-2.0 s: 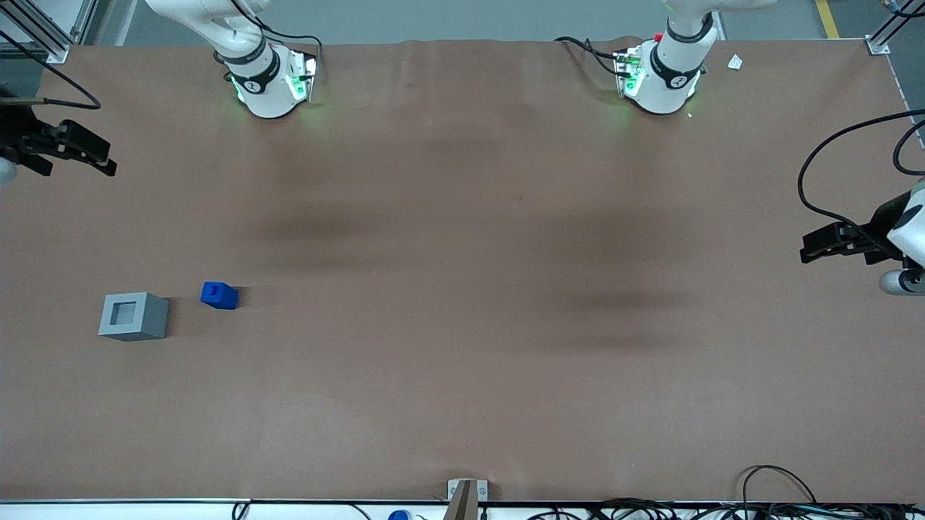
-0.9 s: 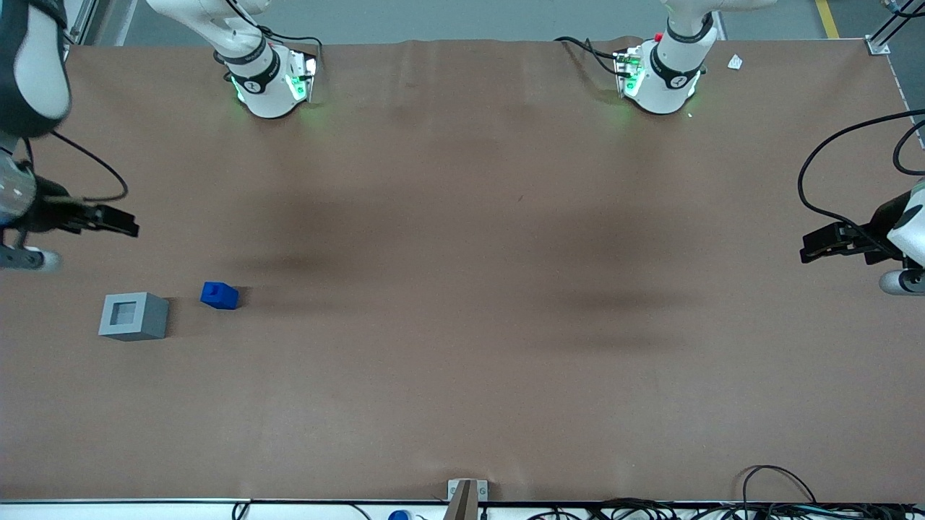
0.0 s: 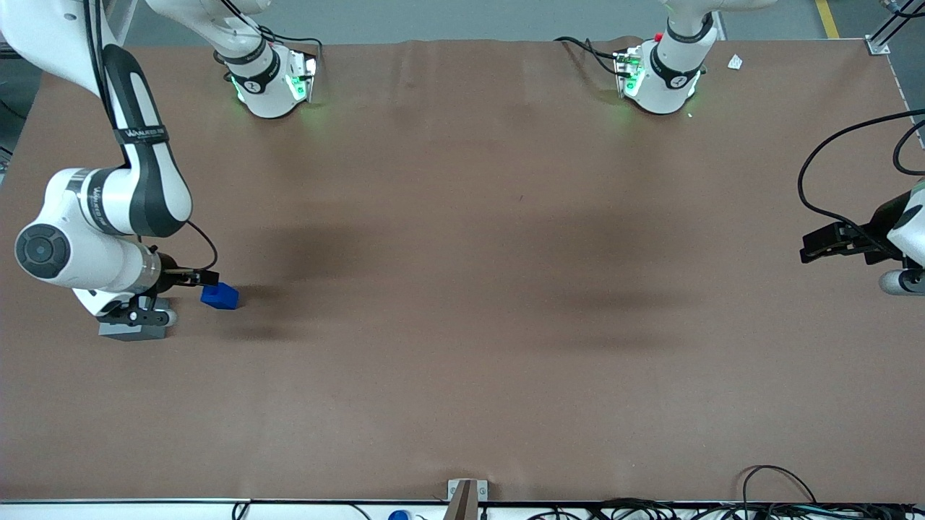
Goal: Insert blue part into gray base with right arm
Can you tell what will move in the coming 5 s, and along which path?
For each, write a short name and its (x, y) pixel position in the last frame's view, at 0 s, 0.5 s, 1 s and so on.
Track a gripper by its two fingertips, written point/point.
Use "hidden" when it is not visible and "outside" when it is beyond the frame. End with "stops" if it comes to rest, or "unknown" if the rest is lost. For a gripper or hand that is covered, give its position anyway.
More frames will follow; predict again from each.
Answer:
blue part: (220, 296) (220, 296) (220, 296) (219, 296) (216, 295) (207, 292) (179, 293) (148, 298) (127, 305) (115, 312) (111, 315)
gripper: (174, 279)/(215, 281) (183, 289)/(223, 292) (189, 291)/(226, 294) (196, 289)/(225, 291) (201, 289)/(222, 290) (199, 287)/(219, 289) (159, 281)/(181, 282) (122, 291)/(145, 290) (106, 296)/(128, 296) (94, 308)/(117, 308) (92, 309)/(115, 308)

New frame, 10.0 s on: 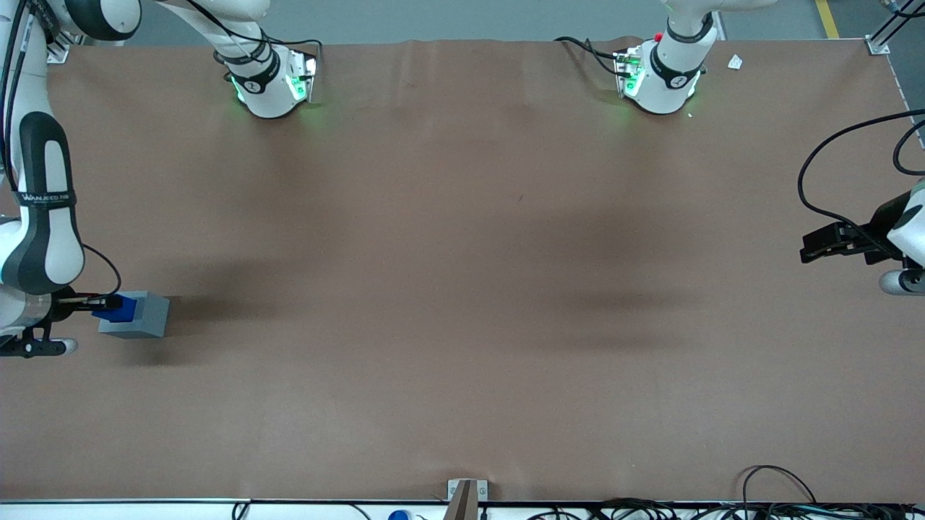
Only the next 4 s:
gripper: (97, 303)/(121, 302) (83, 301)/(125, 302) (82, 304)/(123, 304) (58, 284)/(102, 284) (63, 239)/(108, 238) (46, 176)/(99, 181) (75, 149)/(129, 152) (74, 146)/(128, 148) (59, 151)/(114, 154)

